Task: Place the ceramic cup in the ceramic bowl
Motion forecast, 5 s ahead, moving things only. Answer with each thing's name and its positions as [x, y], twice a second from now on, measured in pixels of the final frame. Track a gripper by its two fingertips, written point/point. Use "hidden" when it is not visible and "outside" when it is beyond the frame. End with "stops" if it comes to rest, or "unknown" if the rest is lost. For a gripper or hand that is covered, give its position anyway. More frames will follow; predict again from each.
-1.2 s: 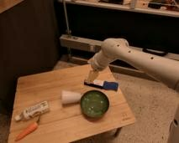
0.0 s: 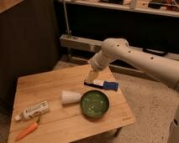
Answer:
white cup: [71, 97] [71, 97] [71, 97] [71, 97] [71, 97] [71, 97] [71, 98] [71, 98] [70, 98] [70, 89] [76, 84]
robot's right gripper: [88, 65]/[88, 83] [88, 65]/[88, 83] [85, 72]/[88, 90] [84, 79]/[85, 99] [73, 83]/[75, 102] [69, 86]/[70, 104] [67, 90]/[69, 105] [67, 97]/[67, 102] [67, 99]/[67, 101] [71, 89]/[72, 91] [80, 85]/[80, 88]

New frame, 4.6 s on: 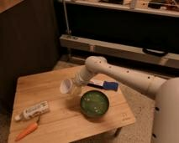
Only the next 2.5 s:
white cup: [70, 87] [78, 83] [87, 89] [97, 100] [94, 101] [92, 101]
robot's right gripper: [73, 87]/[74, 89] [82, 86]/[82, 88] [88, 92]/[89, 96] [99, 97]/[100, 112] [98, 93]/[99, 112] [96, 92]/[98, 111]

